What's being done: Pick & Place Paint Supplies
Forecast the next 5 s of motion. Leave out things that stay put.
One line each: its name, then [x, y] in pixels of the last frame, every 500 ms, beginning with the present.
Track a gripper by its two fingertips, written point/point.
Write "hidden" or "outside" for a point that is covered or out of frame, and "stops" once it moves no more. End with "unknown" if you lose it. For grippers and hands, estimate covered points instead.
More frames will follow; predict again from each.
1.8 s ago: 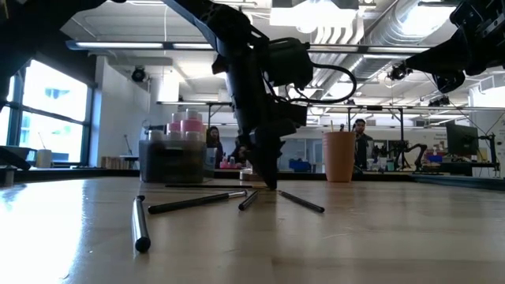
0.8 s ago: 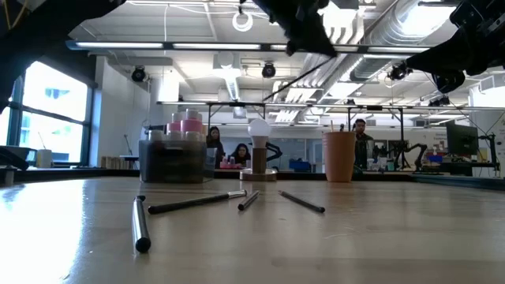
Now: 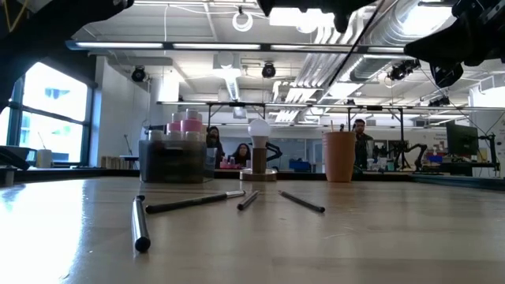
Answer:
long thin black paintbrush: [356, 44] [368, 49] [369, 50] [369, 50] [369, 52] [369, 57] [369, 62] [371, 64] [373, 63] stops
robot's left gripper: outside outside outside [400, 1]/[400, 1] [399, 3]/[399, 3] [383, 27]/[383, 26] [367, 27]/[367, 27] [342, 44]/[342, 44] [335, 76]/[335, 76] [361, 44]/[361, 44] [347, 41]/[347, 41]
robot's right gripper: [406, 51]/[405, 52] [396, 35]/[389, 48] [374, 30]/[369, 43] [368, 38]/[366, 42] [367, 39]/[367, 40] [368, 38]/[367, 39] [367, 45]/[367, 46] [367, 56]/[367, 56] [371, 55]/[371, 55] [371, 56]/[371, 56] [372, 59]/[373, 59]

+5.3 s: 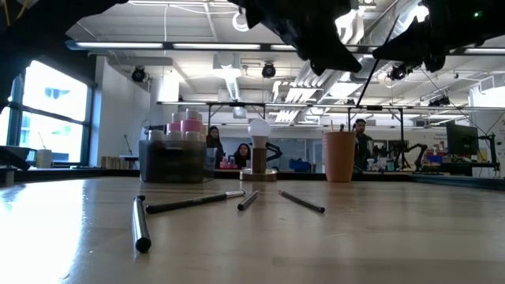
long thin black paintbrush: [378, 60] [380, 58] [379, 56] [378, 54] [351, 72] [339, 90] [339, 118] [339, 135] [342, 148] stops
robot's left gripper: [357, 71]/[357, 71] [365, 73]/[365, 73] [367, 42]/[367, 42] [275, 42]/[275, 42] [193, 34]/[193, 34] [165, 38]/[165, 37] [166, 37]/[166, 37] [163, 48]/[163, 48] [161, 52]/[161, 52] stops
robot's right gripper: [374, 55]/[374, 55] [376, 52]/[376, 52] [376, 52]/[376, 53] [375, 48]/[375, 48] [352, 63]/[353, 63] [337, 79]/[337, 79] [337, 112]/[337, 112] [336, 126]/[336, 126] [334, 120]/[339, 121] [334, 114]/[344, 115] [337, 86]/[346, 88]

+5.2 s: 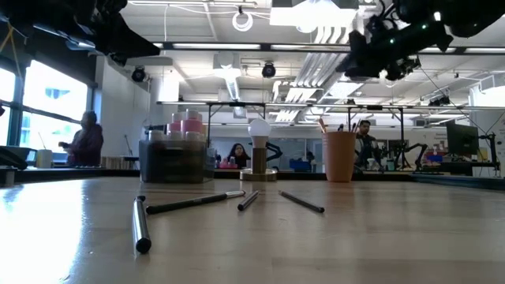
robot's left gripper: [162, 52]/[161, 52] [162, 52]/[162, 52] [161, 51]/[161, 51] [160, 53]/[160, 52] [156, 47]/[156, 47] [154, 46]/[154, 46] [154, 47]/[154, 46] [160, 52]/[159, 52] [183, 55]/[183, 55] [185, 58]/[185, 57] [220, 74]/[220, 73]
robot's right gripper: [337, 71]/[345, 75] [341, 37]/[342, 47] [343, 25]/[342, 37] [342, 24]/[340, 35] [348, 21]/[343, 33] [363, 18]/[354, 31] [366, 17]/[363, 21] [401, 13]/[400, 14] [411, 15]/[411, 15] [390, 42]/[390, 42] [386, 48]/[386, 48]

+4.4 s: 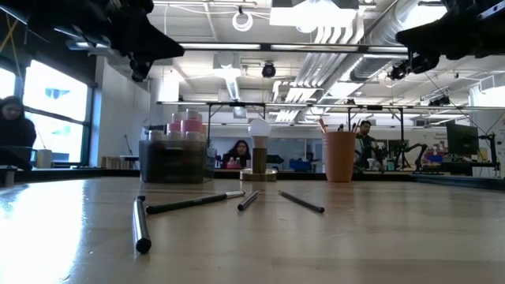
black paintbrush with pale tip: [248, 200] [248, 200] [248, 200] [248, 200] [248, 200] [248, 200] [243, 199] [238, 197] stops
slim black paintbrush: [301, 202] [301, 202] [301, 202] [301, 202] [301, 202] [301, 202] [316, 202] [340, 203] [366, 204] [391, 205] [399, 205]
robot's left gripper: [186, 53]/[186, 53] [208, 74]/[208, 74] [217, 116]/[217, 116] [227, 139]/[228, 138] [239, 164]/[245, 163] [236, 182]/[246, 182] [237, 198]/[247, 198] [230, 201]/[241, 202] [219, 208]/[233, 206] [243, 169]/[255, 164] [238, 152]/[254, 146]
robot's right gripper: [398, 39]/[398, 39] [386, 48]/[386, 48] [386, 49]/[386, 49] [386, 53]/[386, 53] [386, 53]/[386, 53] [386, 57]/[386, 57] stops

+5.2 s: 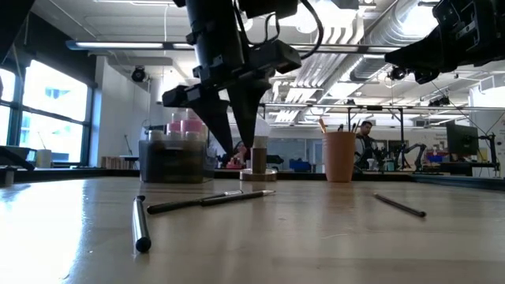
black paintbrush with silver ferrule: [196, 201] [196, 201] [196, 201] [196, 201] [196, 201] [196, 201] [196, 201] [195, 201] [192, 201] [192, 195] [243, 142]
thick glossy black paintbrush: [140, 224] [140, 224] [142, 224] [141, 224] [140, 224] [140, 224] [140, 224] [140, 224] [144, 224] [151, 221] [153, 219]
robot's left gripper: [229, 152]/[247, 148] [229, 163]/[247, 160] [229, 181]/[247, 180] [227, 195]/[245, 195] [228, 196]/[246, 196] [230, 196]/[248, 196] [229, 196]/[248, 197] [234, 196]/[241, 196] [239, 196]/[239, 196] [239, 197]/[239, 197] [266, 121]/[266, 121]
robot's right gripper: [385, 60]/[385, 60] [386, 61]/[386, 61] [386, 63]/[386, 63] [386, 64]/[386, 64] [386, 65]/[386, 65] [386, 65]/[386, 65] [386, 65]/[386, 65] [386, 65]/[386, 65] [386, 65]/[386, 65] [386, 68]/[386, 68] [387, 70]/[387, 70]

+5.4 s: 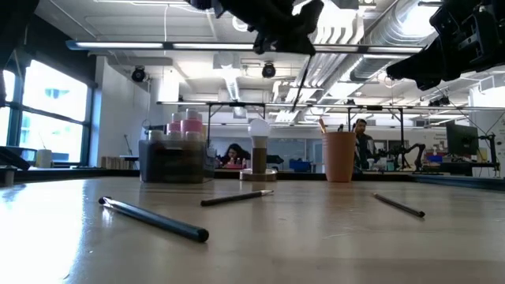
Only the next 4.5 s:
black paintbrush with silver ferrule: [303, 80] [312, 83] [325, 91] [330, 110] [334, 128] [335, 136] [335, 143] [335, 149] stops
robot's left gripper: [314, 54]/[314, 54] [314, 55]/[314, 55] [333, 60]/[333, 60] [336, 88]/[336, 88] [337, 98]/[337, 98] [337, 112]/[337, 112] [337, 111]/[342, 111] [337, 89]/[346, 88] [308, 78]/[316, 77] [256, 88]/[266, 85]
robot's right gripper: [388, 73]/[388, 73] [387, 72]/[387, 72] [385, 74]/[385, 74] [385, 76]/[385, 76] [385, 80]/[385, 80] [385, 80]/[385, 80] [385, 81]/[385, 81] [386, 83]/[386, 83] stops

